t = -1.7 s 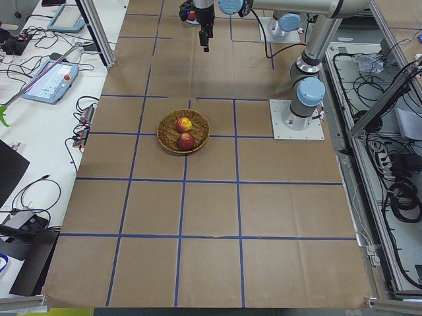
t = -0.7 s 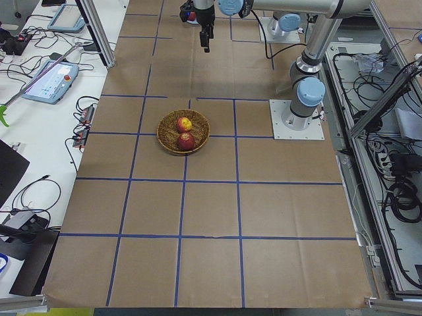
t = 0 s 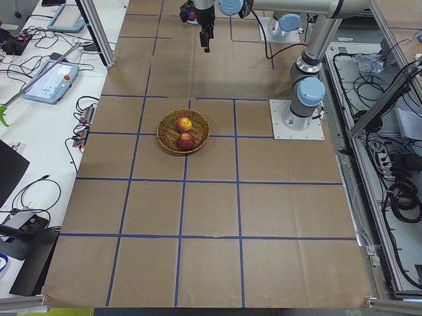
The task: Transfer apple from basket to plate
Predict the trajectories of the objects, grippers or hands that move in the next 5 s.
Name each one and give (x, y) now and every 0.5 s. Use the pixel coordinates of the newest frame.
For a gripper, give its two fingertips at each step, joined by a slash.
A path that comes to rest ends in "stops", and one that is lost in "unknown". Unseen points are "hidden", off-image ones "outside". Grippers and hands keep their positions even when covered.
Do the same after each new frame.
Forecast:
red and yellow apple: (184, 124) (184, 124) (184, 124) (184, 124) (184, 124) (184, 124) (184, 124) (184, 124) (183, 123) (183, 116) (182, 84)
robot's left gripper: (208, 53)/(211, 40) (208, 52)/(212, 39) (201, 63)/(204, 49) (184, 94)/(189, 80) (172, 116)/(178, 102) (174, 123)/(181, 110) (177, 128)/(184, 114) (180, 131)/(187, 117) (184, 133)/(190, 120) (182, 128)/(186, 120) (180, 93)/(183, 87)

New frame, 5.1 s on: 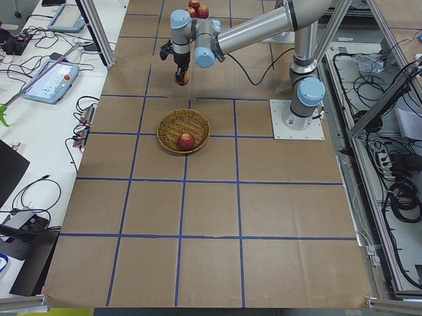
red and yellow apple: (182, 78) (191, 57) (194, 57) (195, 59) stops
robot's left gripper: (182, 86)/(184, 80) (192, 64)/(193, 58) (196, 63)/(197, 58) (196, 66)/(198, 60) (196, 68)/(198, 62) (196, 68)/(198, 59) (194, 62)/(197, 53) (195, 54)/(197, 43) (192, 53)/(198, 41) (208, 49)/(214, 35) (212, 48)/(218, 35)
robot's right gripper: outside outside outside outside outside outside outside outside outside outside (200, 25)/(202, 15)

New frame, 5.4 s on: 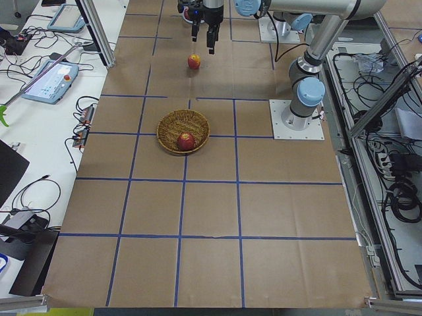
red and yellow apple: (194, 62) (194, 62) (194, 62) (193, 58) (191, 44) (188, 30) hidden hidden hidden hidden hidden
robot's right gripper: (195, 40)/(198, 31) (192, 56)/(195, 46) (193, 66)/(195, 56) (193, 68)/(195, 59) (190, 64)/(192, 57) (186, 42)/(187, 35) (185, 0)/outside outside outside outside (194, 3)/outside

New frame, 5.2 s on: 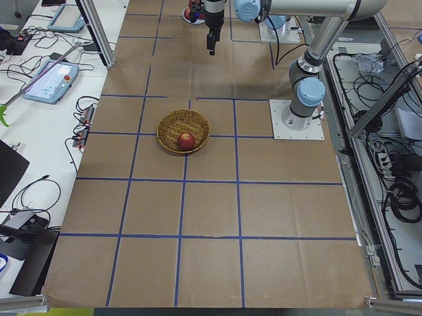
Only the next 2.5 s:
robot's right gripper: (194, 3)/outside (193, 0)/outside outside outside outside outside

